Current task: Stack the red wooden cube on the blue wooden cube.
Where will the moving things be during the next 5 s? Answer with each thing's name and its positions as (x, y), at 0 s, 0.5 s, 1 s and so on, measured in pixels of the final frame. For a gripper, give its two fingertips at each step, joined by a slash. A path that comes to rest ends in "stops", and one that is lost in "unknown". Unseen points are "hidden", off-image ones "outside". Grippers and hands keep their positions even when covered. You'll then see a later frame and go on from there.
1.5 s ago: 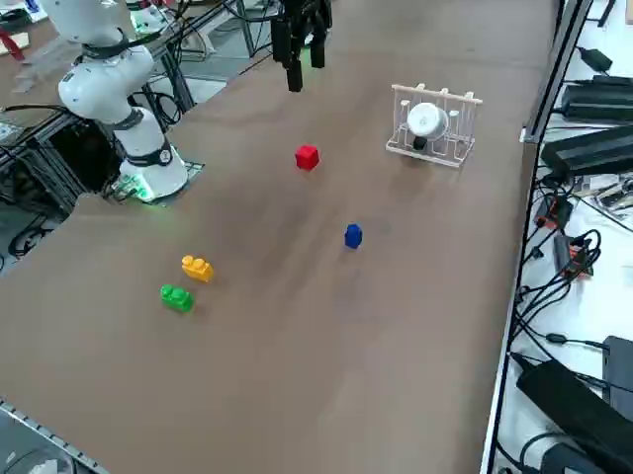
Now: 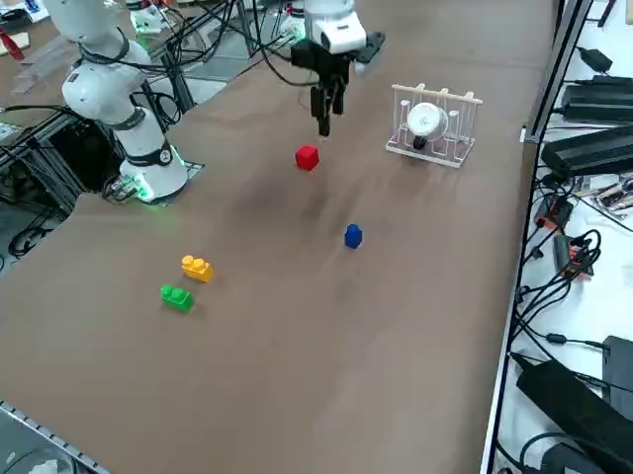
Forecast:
red wooden cube: (307, 157) (307, 157) (307, 157) (307, 157) (307, 157) (307, 157) (307, 157) (307, 157) (317, 153) (327, 149) (333, 158)
gripper: (324, 134)/(338, 113) (316, 149)/(334, 131) (307, 154)/(326, 137) (301, 161)/(320, 144) (300, 160)/(318, 143) (299, 161)/(316, 144) (298, 164)/(315, 148) (299, 168)/(315, 152) (306, 167)/(317, 155) (318, 159)/(328, 146) (333, 169)/(340, 153)

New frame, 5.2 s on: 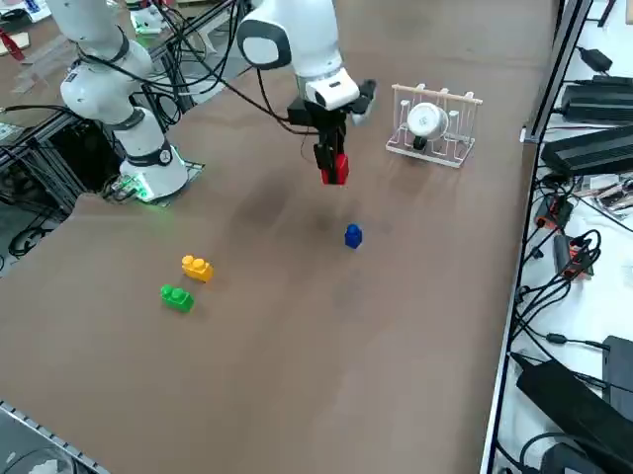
red wooden cube: (334, 169) (346, 189) (352, 203) (353, 211) (354, 219) stops
gripper: (334, 184)/(341, 167) (343, 207)/(352, 187) (351, 214)/(361, 194) (349, 229)/(362, 210) stops

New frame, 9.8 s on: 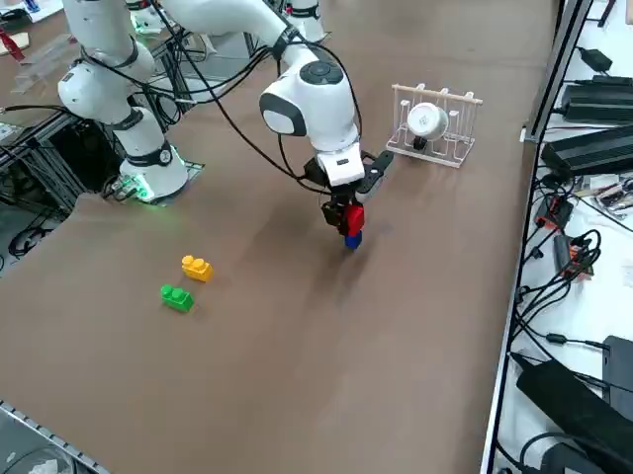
gripper: (345, 232)/(358, 214) (344, 233)/(359, 212) (343, 234)/(360, 210) (344, 233)/(362, 208) (347, 210)/(366, 183) (330, 121)/(351, 93) (312, 60)/(334, 34) (308, 59)/(330, 37) stops

